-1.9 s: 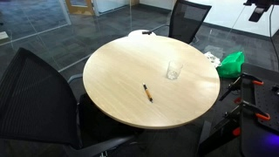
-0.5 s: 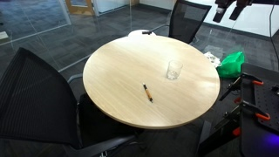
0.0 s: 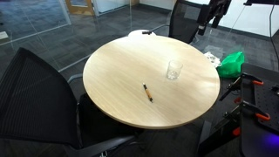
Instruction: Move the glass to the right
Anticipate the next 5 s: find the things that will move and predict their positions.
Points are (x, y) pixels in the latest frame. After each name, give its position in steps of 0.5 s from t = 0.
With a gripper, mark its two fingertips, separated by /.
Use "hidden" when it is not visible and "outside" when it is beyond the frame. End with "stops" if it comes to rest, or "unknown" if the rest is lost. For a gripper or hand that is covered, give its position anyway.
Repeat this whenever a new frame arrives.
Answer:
gripper: (212, 28)/(201, 34) (199, 30)/(191, 38) (193, 43)/(188, 51) (193, 43)/(188, 51) (188, 48)/(184, 56) (183, 52)/(179, 60) (180, 54)/(176, 62) (178, 57)/(175, 65) (176, 61)/(174, 66) (173, 64)/(173, 64) (173, 63)/(172, 63)

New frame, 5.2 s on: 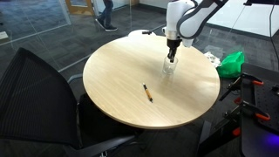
clear drinking glass: (170, 66) (168, 61) (166, 56) (165, 54) (164, 52) (163, 51) stops
gripper: (172, 61)/(172, 62) (171, 56)/(171, 57) (170, 51)/(169, 52) (169, 50)/(168, 50) (167, 48)/(167, 49) (167, 46)/(166, 47) (166, 44)/(164, 46) (166, 45)/(163, 47) (168, 41)/(163, 43) (176, 36)/(169, 40) (188, 38)/(182, 45)

